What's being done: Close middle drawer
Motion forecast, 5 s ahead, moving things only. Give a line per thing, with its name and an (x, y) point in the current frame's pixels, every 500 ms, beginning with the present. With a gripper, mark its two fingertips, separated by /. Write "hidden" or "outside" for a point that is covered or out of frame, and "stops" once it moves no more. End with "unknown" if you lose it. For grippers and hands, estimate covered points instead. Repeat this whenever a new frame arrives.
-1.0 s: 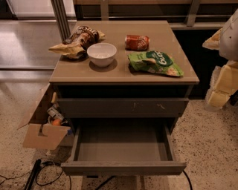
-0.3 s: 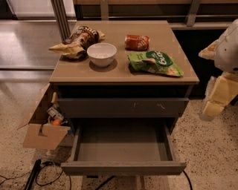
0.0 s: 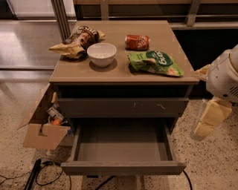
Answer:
robot gripper: (193, 74)/(194, 137) (179, 106)/(180, 146) (170, 137)/(171, 142) (168, 136)/(169, 140) (165, 138)/(166, 143) (161, 142)/(162, 147) (158, 148)/(158, 152) (155, 153)/(155, 157) (152, 157)/(151, 161) (147, 166)/(147, 170) (142, 170)/(142, 173)

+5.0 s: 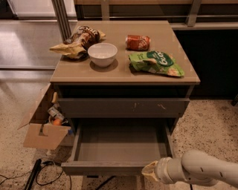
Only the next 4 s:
grey drawer: (123, 148) (123, 148) (123, 148) (123, 145) (123, 141) (123, 137) (123, 133) (123, 130) (123, 128)
robot gripper: (142, 170)/(142, 173) (140, 172)/(140, 175) (140, 172)/(140, 176) (141, 165)/(138, 175) (142, 157)/(135, 174) (140, 150)/(134, 167) (134, 143)/(135, 145) (135, 138)/(133, 144) (138, 134)/(131, 150)

